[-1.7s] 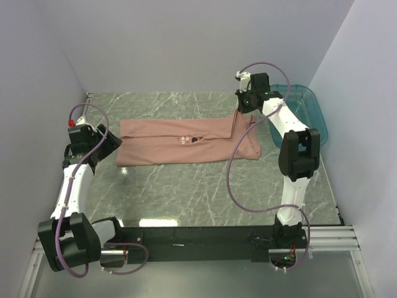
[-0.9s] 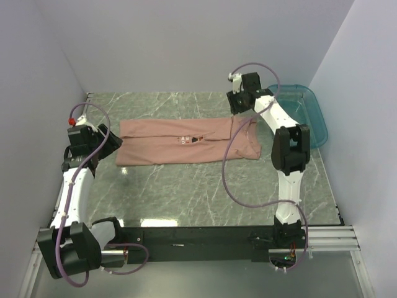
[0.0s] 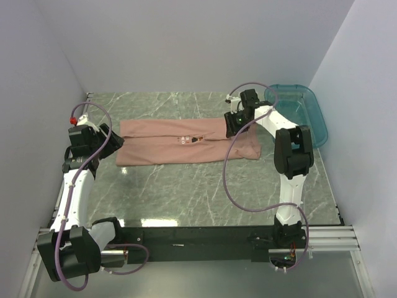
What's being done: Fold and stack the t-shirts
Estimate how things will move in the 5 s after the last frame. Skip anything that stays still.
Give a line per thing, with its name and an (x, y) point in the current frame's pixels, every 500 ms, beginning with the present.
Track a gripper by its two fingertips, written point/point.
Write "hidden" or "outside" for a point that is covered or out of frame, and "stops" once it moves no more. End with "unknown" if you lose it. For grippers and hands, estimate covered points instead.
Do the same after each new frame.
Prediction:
robot's left gripper: (112, 147)/(123, 140) (112, 147)/(123, 140) (112, 147)/(123, 140) (113, 148)/(124, 141) (114, 147)/(125, 140) (118, 146)/(129, 139) (131, 158)/(136, 154) (132, 166)/(135, 164) (129, 166)/(131, 164) (124, 166)/(126, 163) (103, 151)/(113, 141)
robot's right gripper: (227, 137)/(233, 135) (227, 139)/(229, 138) (223, 129)/(223, 129) (208, 124)/(213, 122) (232, 128)/(238, 124) (254, 151)/(260, 149) (252, 156)/(256, 154) (256, 155)/(256, 155) (260, 158)/(260, 158) (261, 162)/(261, 162) (265, 159)/(269, 156)

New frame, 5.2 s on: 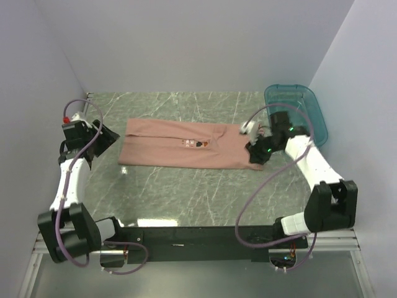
pink t-shirt: (192, 145) (192, 145) (192, 145) (192, 144) (183, 138) (173, 143) (171, 144) (171, 144) (171, 144) (174, 151) (182, 171)
robot's left gripper: (108, 145)/(118, 136) (119, 132)/(125, 127) (124, 127)/(130, 123) (130, 123)/(130, 123) (121, 116)/(121, 116) (106, 131)/(106, 131) (93, 138)/(100, 131) (80, 136)/(95, 121) (87, 148)/(101, 134) (99, 143)/(114, 132) (149, 127)/(163, 123)
robot's right gripper: (249, 162)/(252, 157) (228, 169)/(230, 162) (230, 168)/(231, 162) (231, 167)/(232, 161) (232, 164)/(235, 159) (238, 151)/(243, 147) (199, 175)/(199, 166) (173, 172)/(171, 164) (168, 167)/(168, 167) (180, 176)/(180, 176) (209, 197)/(207, 189)

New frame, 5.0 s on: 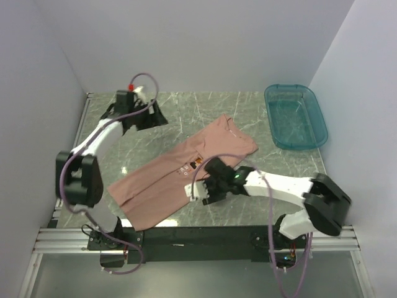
pink t-shirt: (183, 172) (183, 172) (183, 172) (180, 170) (163, 159) (154, 158) (151, 158) (151, 158) (165, 158) (187, 160) (188, 160)
robot's left gripper: (153, 126)/(167, 122) (190, 128)/(202, 128) (199, 129)/(206, 130) (202, 130)/(202, 130) (155, 116)/(155, 116) (127, 121)/(132, 115) (92, 110)/(109, 97) (103, 146)/(119, 134) (106, 150)/(122, 139) (132, 160)/(143, 150) (160, 146)/(177, 154)
robot's right gripper: (211, 196)/(208, 186) (233, 161)/(240, 147) (235, 161)/(242, 148) (236, 160)/(243, 148) (236, 161)/(243, 149) (223, 162)/(229, 154) (181, 170)/(188, 169) (178, 169)/(181, 169) (184, 167)/(184, 167) (218, 159)/(218, 159) (232, 150)/(236, 147)

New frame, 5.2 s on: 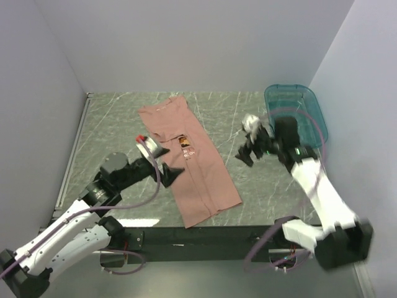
pink t-shirt: (188, 160) (188, 160) (188, 160) (188, 160) (187, 160) (186, 161) (186, 162) (187, 162) (187, 163) (186, 159) (184, 151)
robot's left gripper: (170, 151)/(184, 168) (200, 214)/(203, 227) (198, 212)/(202, 222) (201, 214)/(203, 222) (202, 216)/(202, 216) (200, 218)/(200, 218) (204, 219)/(204, 219) (206, 221)/(206, 222) (206, 223)/(206, 223) (207, 211)/(207, 211) (191, 170)/(191, 170)
robot's right gripper: (235, 157)/(244, 139) (241, 188)/(239, 169) (241, 189)/(239, 171) (244, 188)/(242, 170) (248, 201)/(243, 185) (237, 204)/(231, 193) (238, 196)/(233, 184) (237, 214)/(230, 203) (233, 207)/(231, 205) (227, 191)/(227, 191) (213, 159)/(213, 159)

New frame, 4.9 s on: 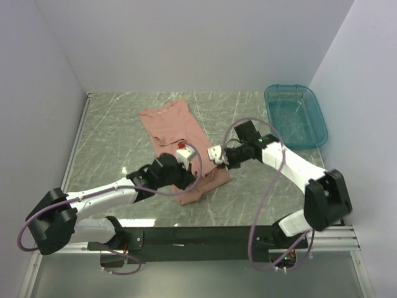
pink t-shirt: (184, 152) (182, 145) (182, 143) (181, 140) stops
robot's left gripper: (195, 178)/(195, 178) (179, 156)/(179, 156) (176, 151)/(176, 151) (171, 142)/(171, 142) (167, 140)/(167, 140) (156, 132)/(166, 135) (148, 117)/(165, 119) (172, 144)/(186, 147) (173, 144)/(183, 146) (172, 143)/(172, 143) (151, 144)/(157, 143)
robot's right gripper: (217, 166)/(217, 166) (202, 142)/(202, 142) (201, 140)/(201, 140) (196, 128)/(196, 128) (193, 126)/(193, 126) (191, 124)/(195, 118) (198, 127)/(202, 122) (213, 137)/(216, 133) stops

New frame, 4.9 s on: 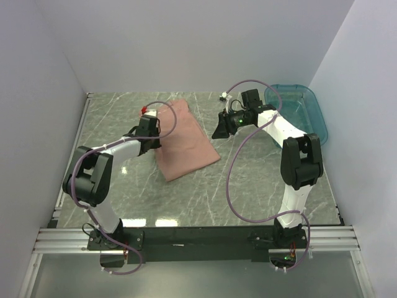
robot's left gripper: (154, 142)/(158, 142) (144, 140)/(150, 138) (145, 144)/(153, 141) (145, 148)/(152, 144) (148, 147)/(153, 144) (149, 147)/(154, 144) (152, 144)/(154, 143) (155, 139)/(155, 139) (155, 140)/(155, 140) (143, 131)/(152, 128) (155, 132)/(171, 142)
robot's right gripper: (212, 137)/(215, 134) (212, 139)/(215, 136) (215, 141)/(218, 138) (197, 126)/(202, 124) (192, 124)/(199, 123) (193, 127)/(198, 126) (194, 129)/(195, 129) (199, 129)/(199, 129) (200, 125)/(200, 125) (200, 122)/(207, 120) (227, 157)/(223, 141)

